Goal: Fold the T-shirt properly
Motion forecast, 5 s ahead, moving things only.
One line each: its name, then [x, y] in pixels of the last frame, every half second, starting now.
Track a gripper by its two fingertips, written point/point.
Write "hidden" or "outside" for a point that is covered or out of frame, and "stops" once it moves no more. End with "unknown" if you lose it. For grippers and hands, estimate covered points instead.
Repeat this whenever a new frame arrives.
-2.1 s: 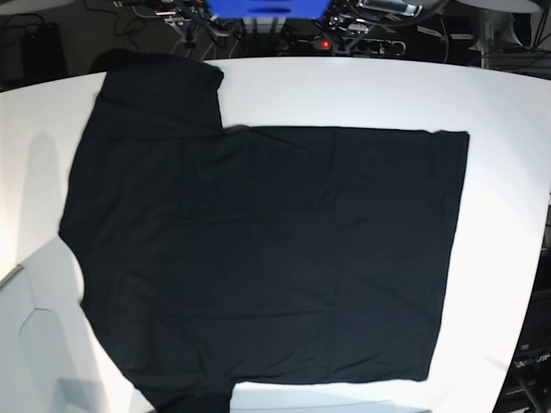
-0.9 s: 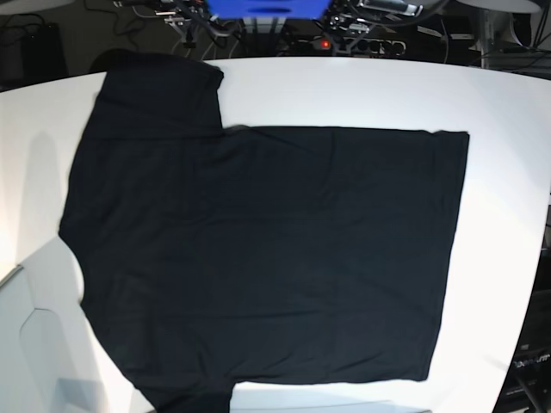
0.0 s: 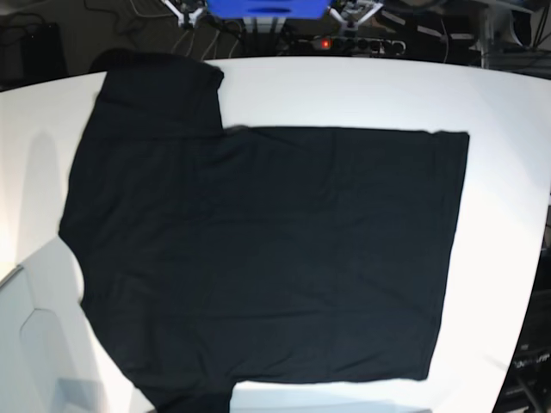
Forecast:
robot's left gripper: [344, 2]/[344, 2] [371, 14]/[371, 14] [397, 44]/[397, 44] [433, 91]/[414, 90] [478, 130]/[455, 136] [485, 121]/[465, 129] [479, 133]/[461, 142] [468, 138]/[453, 145] [459, 141]/[458, 142] [460, 142]/[459, 142] [466, 140]/[465, 140]
robot's right gripper: outside outside [148, 30]/[146, 30] [147, 88]/[142, 89] [138, 120]/[115, 122] [137, 122]/[113, 125] [137, 119]/[114, 122] [137, 114]/[114, 117] [112, 130]/[89, 131] [101, 122]/[80, 121] [116, 122]/[105, 123]

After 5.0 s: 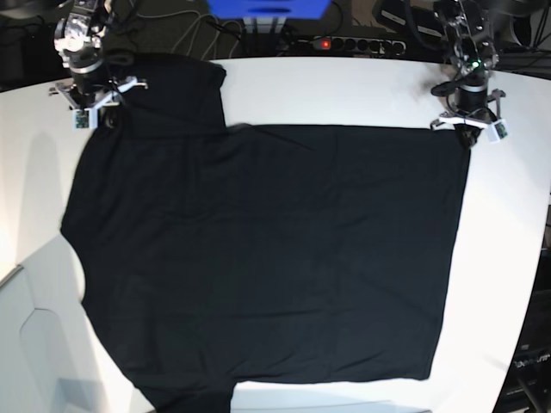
black T-shirt: [251, 242] [253, 240] [257, 238] [262, 265] [265, 288] [266, 293] stops
robot's left gripper: [466, 140]/[465, 140] [470, 146]/[469, 146] [483, 142]/[482, 142] [493, 181]/[492, 181] [497, 249]/[496, 250] [481, 250]/[480, 251] [486, 261]/[486, 261] [493, 256]/[475, 268] [489, 227]/[463, 243] [477, 215]/[453, 231] [452, 227]/[450, 228]
robot's right gripper: [116, 122]/[105, 123] [106, 127]/[104, 127] [96, 144]/[95, 144] [88, 208]/[87, 208] [81, 270]/[79, 270] [94, 282]/[92, 282] [102, 301]/[100, 301] [105, 299]/[91, 299] [94, 277]/[79, 278] [71, 250]/[54, 249] [80, 225]/[63, 223]

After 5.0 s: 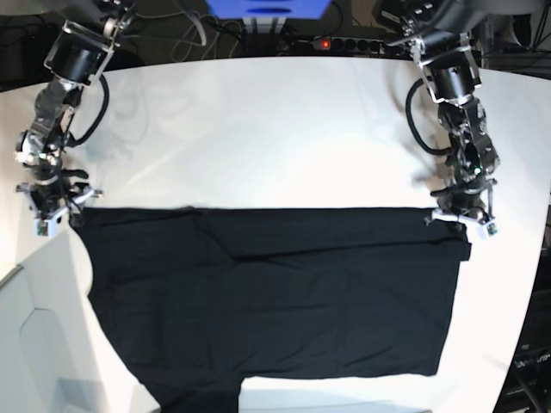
black T-shirt: [265, 294] [265, 293] [266, 279] [267, 256] [268, 241] [268, 236] [267, 235] [266, 256] [267, 241] [268, 219] [265, 205]
robot's left gripper: [452, 227]/[450, 228] [451, 227]/[450, 227] [454, 203]/[453, 204] [468, 166]/[467, 166] [465, 154]/[465, 155] [465, 154]/[464, 155] [472, 142]/[471, 143] [492, 199]/[491, 200] [480, 177]/[479, 177] [476, 144]/[475, 144] [470, 123]/[469, 123]
robot's right gripper: [80, 225]/[63, 223] [87, 225]/[72, 222] [77, 205]/[73, 204] [69, 192]/[65, 192] [62, 181]/[58, 181] [62, 174]/[59, 174] [61, 165]/[57, 166] [44, 241]/[40, 242] [51, 199]/[47, 200] [67, 152]/[63, 153] [63, 129]/[59, 130]

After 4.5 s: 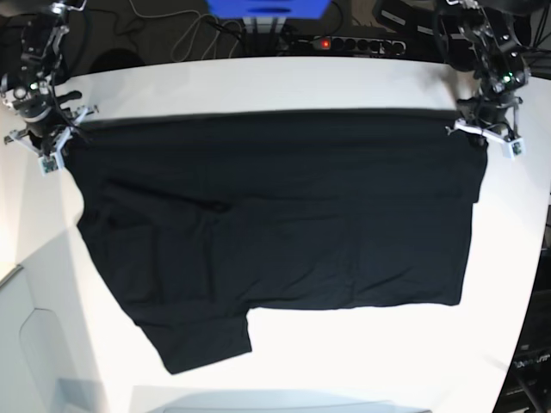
black T-shirt: [268, 219] [265, 205] [264, 194] [265, 189] [264, 185] [264, 181] stops
robot's left gripper: [476, 144]/[475, 144] [470, 123]/[469, 123] [466, 113]/[465, 113] [465, 101]/[463, 101] [465, 99]/[464, 99] [465, 87]/[458, 87] [512, 106]/[484, 113] [520, 186]/[492, 197] [496, 236]/[471, 248] [491, 248]/[468, 260] [473, 244]/[449, 255]
robot's right gripper: [67, 152]/[63, 153] [63, 129]/[59, 130] [62, 123]/[58, 124] [69, 108]/[65, 109] [70, 103]/[66, 104] [66, 102]/[61, 103] [42, 134]/[23, 137] [86, 226]/[63, 231] [106, 284]/[87, 280] [124, 277]/[105, 275] [134, 270]/[115, 270]

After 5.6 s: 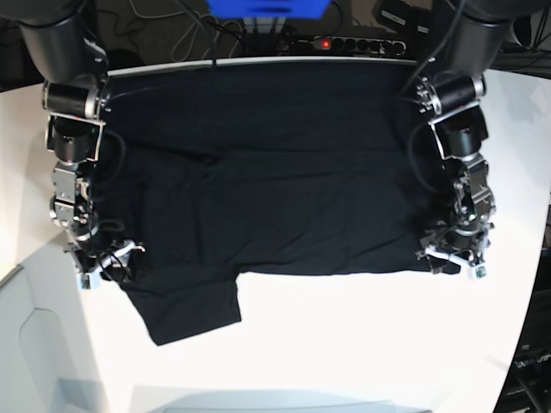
black T-shirt: [263, 179] [263, 179] [263, 178] [263, 176] [266, 164] [269, 149] [269, 143] [268, 139] stops
robot's left gripper: [459, 260]/[435, 269] [454, 259]/[444, 263] [449, 258]/[448, 258] [463, 262]/[461, 262] [475, 240]/[473, 241] [481, 209]/[480, 210] [480, 205]/[479, 205] [477, 196]/[475, 196] [470, 184]/[469, 184] stops
robot's right gripper: [135, 270]/[116, 270] [133, 269]/[118, 269] [126, 267]/[124, 268] [111, 272]/[109, 273] [109, 247]/[107, 248] [107, 230]/[105, 231] [97, 214]/[94, 215] [100, 189]/[97, 190] [98, 191]/[78, 198] [113, 221]/[94, 228] [124, 200]/[105, 206]

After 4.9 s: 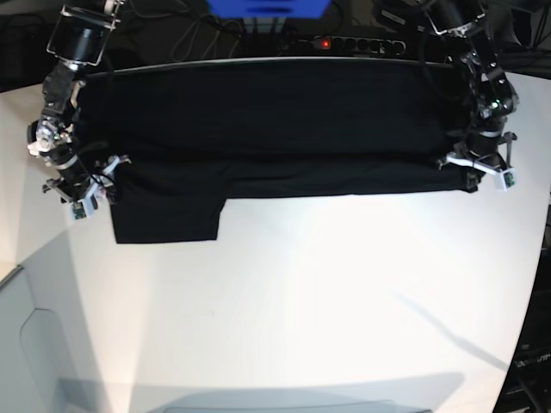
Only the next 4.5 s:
black T-shirt: [267, 137] [268, 137] [268, 138] [267, 137] [270, 133] [273, 130] [271, 127] stops
robot's left gripper: [470, 184]/[469, 184] [470, 180]/[468, 180] [469, 176]/[468, 177] [469, 176]/[468, 177] [477, 187]/[475, 187] [490, 181]/[488, 182] [500, 164]/[498, 164] [487, 139]/[486, 140] stops
robot's right gripper: [119, 199]/[101, 205] [128, 201]/[114, 207] [113, 220]/[112, 221] [109, 230]/[107, 230] [105, 209]/[104, 210] [85, 173]/[83, 174] [79, 150]/[77, 151] [80, 142]/[79, 143] [124, 121]/[97, 134] [146, 99]/[119, 111]

